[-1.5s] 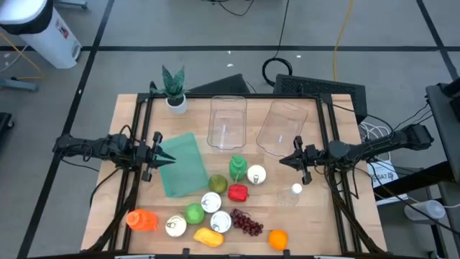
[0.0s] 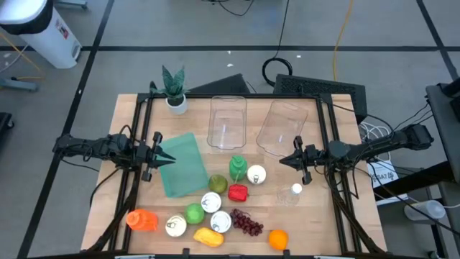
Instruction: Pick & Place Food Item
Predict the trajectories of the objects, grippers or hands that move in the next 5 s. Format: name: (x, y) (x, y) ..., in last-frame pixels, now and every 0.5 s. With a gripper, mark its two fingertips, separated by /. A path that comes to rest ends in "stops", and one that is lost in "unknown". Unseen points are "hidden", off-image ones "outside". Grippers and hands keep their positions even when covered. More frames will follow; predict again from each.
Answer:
robot's left gripper: (176, 159)/(175, 162) (176, 159)/(175, 162) (176, 159)/(175, 162) (176, 159)/(175, 162) (176, 159)/(175, 162) (176, 159)/(175, 162) (173, 155)/(172, 158) (173, 152)/(173, 155) (174, 137)/(174, 140) stops
robot's right gripper: (280, 162)/(280, 162) (280, 162)/(280, 162) (280, 162)/(280, 162) (280, 162)/(280, 162) (280, 162)/(280, 162) (280, 162)/(280, 162) (280, 161)/(280, 161) (281, 146)/(281, 141) (307, 170)/(300, 149) (316, 185)/(305, 163) (307, 184)/(298, 163)

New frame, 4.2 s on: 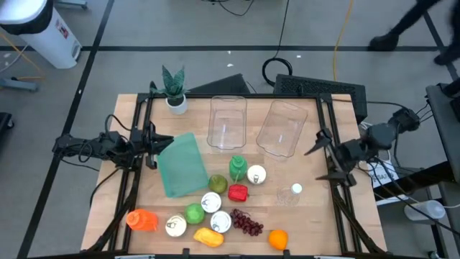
clear plastic bottle with white cap: (290, 195) (290, 195) (290, 195) (290, 195) (290, 195) (290, 195) (290, 195) (290, 194) (290, 191) (296, 177) (303, 142)
robot's right gripper: (317, 179)/(305, 157) (313, 187)/(302, 166) (306, 184)/(298, 164) (306, 189)/(296, 169) (305, 195)/(294, 174) (298, 200)/(288, 179) (292, 199)/(283, 178) (289, 192)/(284, 179) (293, 187)/(289, 180) (302, 177)/(298, 169) (310, 123)/(312, 115)

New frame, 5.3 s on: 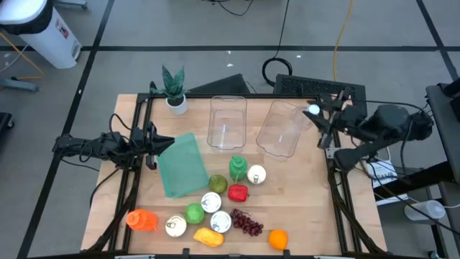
clear plastic bottle with white cap: (302, 119) (285, 117) (285, 114) (286, 115) (286, 116) (286, 113) stops
robot's right gripper: (302, 111)/(305, 103) (284, 105)/(288, 99) (284, 99)/(288, 95) (285, 99)/(289, 95) (280, 103)/(286, 96) (279, 103)/(290, 92) (287, 97)/(299, 86) (300, 116)/(304, 99) (277, 162)/(276, 156) (272, 177)/(272, 176) (272, 181)/(272, 180)

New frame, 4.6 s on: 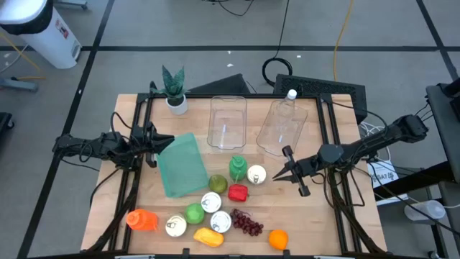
robot's left gripper: (174, 137)/(174, 139) (175, 138)/(175, 140) (178, 143)/(178, 145) (181, 145)/(182, 147) (185, 145)/(185, 147) (185, 146)/(185, 148) (189, 153)/(189, 155) (195, 160)/(195, 162) (210, 173)/(210, 176) (220, 174)/(219, 188) (217, 169)/(217, 185)
robot's right gripper: (273, 179)/(273, 178) (271, 182)/(271, 181) (268, 193)/(267, 192) (267, 194)/(267, 193) (268, 196)/(268, 195) (267, 187)/(267, 186) (280, 184)/(280, 183) stops

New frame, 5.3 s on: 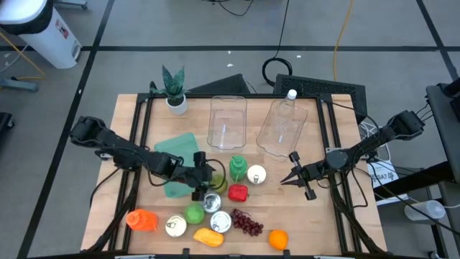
robot's left gripper: (216, 171)/(216, 185) (216, 170)/(216, 184) (217, 171)/(217, 182) (217, 177)/(217, 180) (218, 179)/(217, 182) (220, 176)/(219, 185) (222, 175)/(221, 186) (223, 179)/(222, 188) (222, 178)/(220, 187) (223, 177)/(222, 187) (222, 182)/(221, 185)

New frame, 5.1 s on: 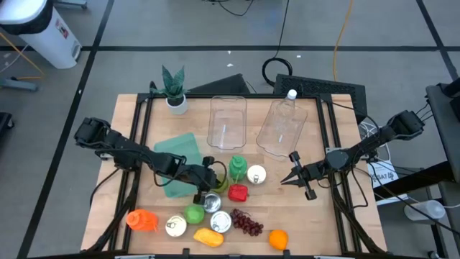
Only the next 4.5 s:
green pear: (218, 184) (219, 184) (219, 184) (220, 183) (222, 182) (223, 182) (214, 173) (192, 152) (178, 139) (177, 142)
robot's left gripper: (222, 183)/(222, 186) (216, 175)/(216, 177) (219, 176)/(218, 188) (220, 171)/(219, 187) (223, 173)/(221, 187) (224, 175)/(222, 186) (215, 170)/(212, 182) (186, 141)/(187, 155) (174, 131)/(175, 144) (175, 136)/(176, 148)

